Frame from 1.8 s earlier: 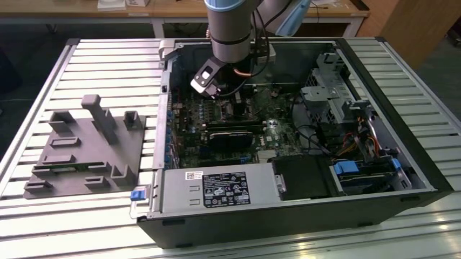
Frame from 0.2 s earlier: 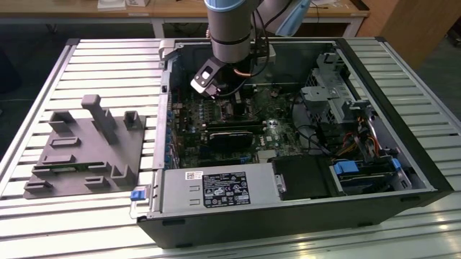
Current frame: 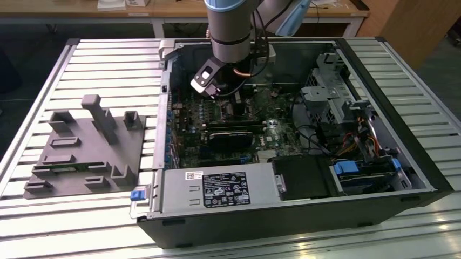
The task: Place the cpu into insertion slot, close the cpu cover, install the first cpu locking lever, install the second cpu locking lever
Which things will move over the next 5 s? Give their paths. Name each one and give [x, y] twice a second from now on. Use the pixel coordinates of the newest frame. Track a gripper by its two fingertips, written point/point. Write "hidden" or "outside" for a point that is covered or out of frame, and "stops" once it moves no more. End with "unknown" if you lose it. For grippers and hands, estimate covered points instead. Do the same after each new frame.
gripper: [238, 120]/[236, 107] [238, 120]/[236, 107] [238, 120]/[236, 107] [238, 121]/[235, 106] [238, 119]/[236, 104] [239, 117]/[236, 103] [239, 117]/[236, 103] [238, 115]/[236, 106] [238, 111]/[237, 109] stops

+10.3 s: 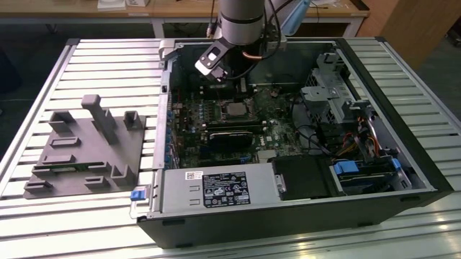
gripper: [239, 105]/[239, 105] [239, 101]/[239, 101] [240, 99]/[240, 99] [240, 99]/[240, 99] [240, 99]/[240, 99] [240, 99]/[240, 99] [240, 98]/[240, 98] [240, 98]/[240, 97] [241, 97]/[241, 97] [244, 97]/[244, 97] [247, 97]/[247, 97]

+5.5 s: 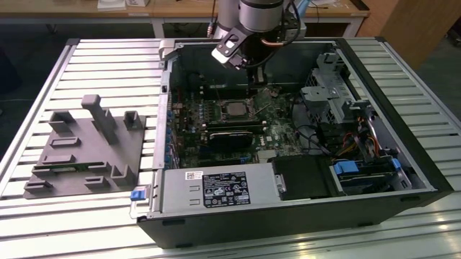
gripper: [252, 97]/[252, 97] [258, 96]/[258, 96] [265, 96]/[265, 96] [271, 96]/[270, 96] [277, 95]/[277, 95] [278, 96]/[278, 96] [277, 99]/[277, 99] [277, 100]/[277, 100] [276, 100]/[276, 100] [274, 101]/[274, 100] [270, 101]/[270, 101]

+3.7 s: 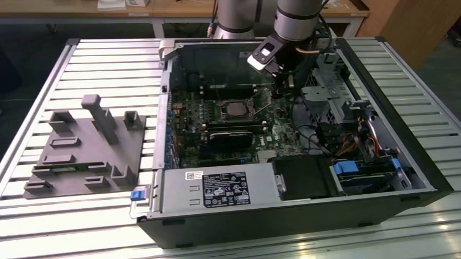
metal CPU socket cover: [261, 100] [260, 99] [258, 99] [257, 98] [253, 100] [248, 102] [244, 105] [240, 107] stops
gripper: [277, 100]/[277, 100] [276, 100]/[276, 100] [273, 101]/[273, 100] [267, 101]/[267, 101] [262, 101]/[262, 101] [257, 102]/[257, 101] [253, 102]/[253, 102] [250, 102]/[250, 102] [246, 103]/[246, 103] [244, 105]/[244, 104] [240, 106]/[240, 106]

